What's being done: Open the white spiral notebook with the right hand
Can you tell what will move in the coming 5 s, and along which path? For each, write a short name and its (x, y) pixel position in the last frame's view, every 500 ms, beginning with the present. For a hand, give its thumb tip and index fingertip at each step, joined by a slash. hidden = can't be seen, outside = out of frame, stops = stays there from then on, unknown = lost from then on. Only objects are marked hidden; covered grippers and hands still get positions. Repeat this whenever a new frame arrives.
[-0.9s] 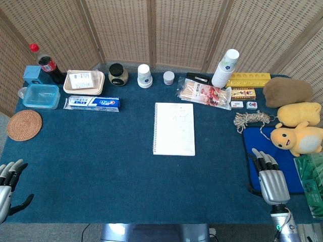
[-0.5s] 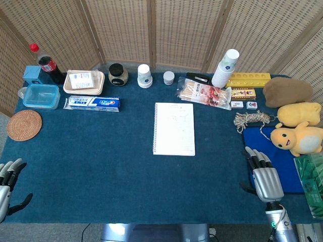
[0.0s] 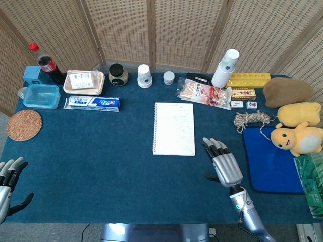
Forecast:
white spiral notebook: (174, 129) (174, 129) (174, 129) (173, 127) (172, 126) (171, 125) (169, 122) (168, 121) (167, 122) (167, 124) (164, 125)
left robot hand: (33, 193)/(27, 162) (35, 192)/(31, 161) (35, 192)/(30, 161) (36, 191)/(31, 161) (36, 192)/(31, 161) (35, 193)/(29, 163) (33, 195)/(26, 164) (31, 196)/(25, 166) (30, 197)/(23, 167) (29, 198)/(22, 168) (27, 199)/(20, 169)
right robot hand: (204, 175)/(201, 143) (189, 165)/(183, 136) (190, 159)/(182, 130) (189, 153)/(183, 128) (189, 149)/(183, 130) (181, 148)/(176, 126) (176, 145)/(170, 119) (167, 142)/(160, 115) (157, 141)/(147, 112) (148, 142)/(137, 112) (141, 147)/(128, 117)

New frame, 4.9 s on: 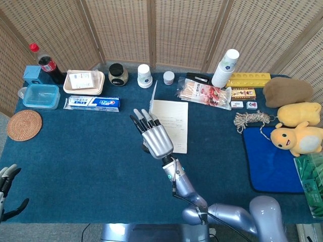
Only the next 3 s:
white spiral notebook: (167, 125) (153, 124) (147, 124) stops
left robot hand: (28, 199)/(21, 169) (25, 201)/(17, 171) (28, 201)/(20, 171) (32, 200)/(26, 170) (35, 199)/(30, 168) (32, 198)/(27, 168) (29, 198)/(23, 168)
right robot hand: (142, 146)/(130, 115) (136, 151)/(123, 122) (146, 151)/(134, 122) (172, 152)/(165, 125) (202, 161)/(196, 135) (224, 175)/(220, 148) (233, 180)/(233, 153)

